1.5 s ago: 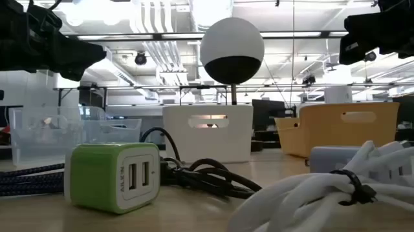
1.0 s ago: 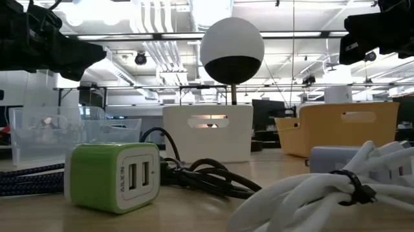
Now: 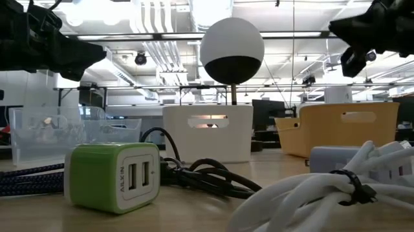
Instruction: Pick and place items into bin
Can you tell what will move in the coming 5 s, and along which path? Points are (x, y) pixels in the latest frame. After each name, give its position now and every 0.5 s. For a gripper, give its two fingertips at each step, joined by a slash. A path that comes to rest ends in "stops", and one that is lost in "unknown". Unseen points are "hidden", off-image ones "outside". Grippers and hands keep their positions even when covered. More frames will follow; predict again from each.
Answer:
robot's left gripper: (101, 60)/(97, 56) (102, 43)/(100, 36) outside outside outside outside outside outside outside outside (124, 28)/outside
robot's right gripper: (327, 24)/(327, 25) (316, 6)/(316, 8) outside outside outside outside outside outside (280, 7)/(281, 8) (165, 8)/(165, 8) (119, 17)/(120, 17)

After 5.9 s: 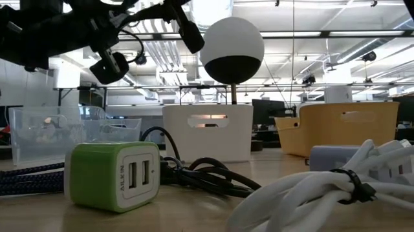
black cable bundle: (197, 173) (197, 173) (197, 173) (197, 173) (197, 173) (197, 173) (198, 173) (199, 173) (210, 167) (145, 104) (90, 85)
light grey cable bundle: (125, 19) (102, 58) (63, 84) (74, 97) (79, 116) (68, 151) stops
robot's left gripper: (133, 8)/(132, 6) (109, 53)/(109, 51) (70, 98)/(71, 97) (75, 122)/(78, 118) (89, 104)/(95, 89) (58, 69)/(57, 52) (14, 51)/outside (0, 44)/outside (8, 35)/outside (28, 43)/(11, 23) (39, 22)/(23, 2)
robot's right gripper: (112, 18)/(114, 20) (142, 8)/(167, 37) (178, 55)/(200, 71) (197, 29)/(214, 43) (200, 30)/(218, 46) (244, 26)/(253, 42) (241, 96)/(252, 111) (187, 170)/(216, 161) (217, 200)/(227, 192) (92, 35)/(93, 36) (89, 83)/(92, 87)

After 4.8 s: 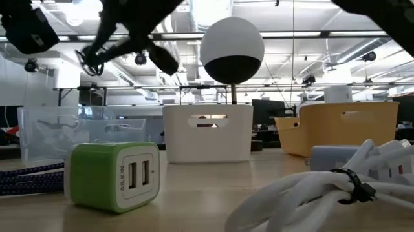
green and white USB charger: (113, 177) (113, 177) (113, 177) (146, 178) (171, 178) stops
black cable bundle: (92, 59) (83, 128) (80, 143) hidden (80, 144) stops
navy braided cable bundle: (40, 180) (40, 180) (40, 180) (47, 179) (56, 176) (75, 91) (92, 91) (82, 130) (79, 138) stops
robot's left gripper: (36, 22)/(21, 1) (35, 40)/(21, 24) (35, 42)/(20, 26) (35, 43)/(20, 27) (34, 44)/(20, 28) (34, 45)/(20, 29) (42, 33)/(28, 16) (44, 36)/(30, 20) (33, 40)/(17, 24) (33, 45)/(17, 29) (34, 40)/(16, 22)
robot's right gripper: (85, 65)/(86, 65) (72, 82)/(88, 97) (83, 69)/(97, 83) (30, 165)/(59, 161) (50, 197)/(65, 186) (63, 121)/(64, 121) (89, 76)/(90, 77) (80, 86)/(101, 100) (235, 29)/(211, 58) (395, 159)/(298, 150) outside

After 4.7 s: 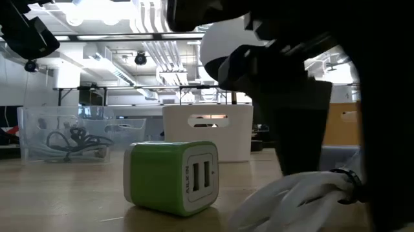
green and white USB charger: (171, 178) (171, 178) (83, 159) stops
white cable bundle with black tie: (333, 195) (333, 198) (115, 13) (92, 64) (67, 132) (62, 147) stops
lavender USB charger: (353, 167) (353, 167) (353, 167) (353, 167) (353, 167) (353, 167) (351, 167) (349, 167) (348, 168) (290, 103) (247, 55)
robot's left gripper: (33, 42)/(17, 25) (34, 40)/(16, 22) (34, 39)/(17, 22) (32, 17)/outside (42, 13)/outside (40, 26)/(24, 8) (33, 26)/(13, 7) (11, 18)/outside (16, 19)/outside (16, 31)/outside (22, 32)/(1, 7)
robot's right gripper: outside/(323, 208) (374, 217)/(368, 215) (110, 14)/(111, 15) (77, 61)/(78, 62) (94, 82)/(102, 89) (106, 49)/(124, 67) (277, 74)/(290, 82) (352, 87)/(377, 90) (352, 160)/(387, 152) (345, 202)/(371, 195) (200, 48)/(221, 59)

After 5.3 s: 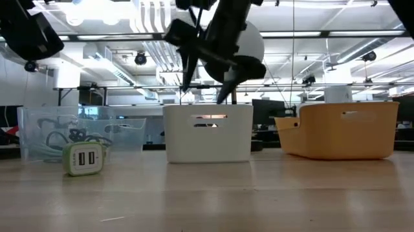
green and white USB charger: (83, 159) (83, 159) (83, 159) (85, 159) (88, 158) (154, 45) hidden hidden hidden hidden hidden
robot's left gripper: (34, 33)/(16, 11) (33, 33)/(10, 12) outside outside outside outside (10, 34)/outside outside outside outside outside
robot's right gripper: (184, 86)/(215, 100) (133, 53)/(173, 86) (35, 114)/(103, 129) (43, 164)/(108, 167) (72, 168)/(103, 166) (149, 46)/(167, 54) (214, 119)/(231, 118) (228, 10)/(239, 16) outside/(255, 28) (145, 56)/(145, 56) (140, 64)/(140, 64)

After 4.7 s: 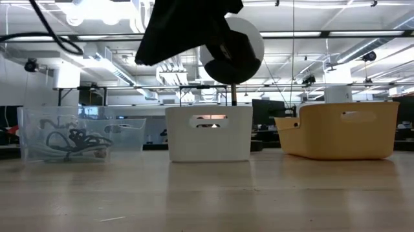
flat white box: hidden (2, 191) (3, 191) (10, 192) (71, 195) (115, 197) (115, 197) (115, 197) (123, 186) (131, 175) (179, 123)
robot's left gripper: outside outside outside outside outside outside outside outside outside (28, 128)/(28, 128) (130, 28)/(130, 28)
robot's right gripper: (139, 62)/(139, 62) (155, 74)/(155, 74) (180, 68)/(180, 68) (164, 78)/(164, 79) (175, 109)/(175, 109) (225, 88)/(225, 89) (298, 114)/(298, 114) (252, 150)/(252, 150) (219, 166)/(219, 166) (229, 191)/(229, 191) (266, 221)/(266, 221)

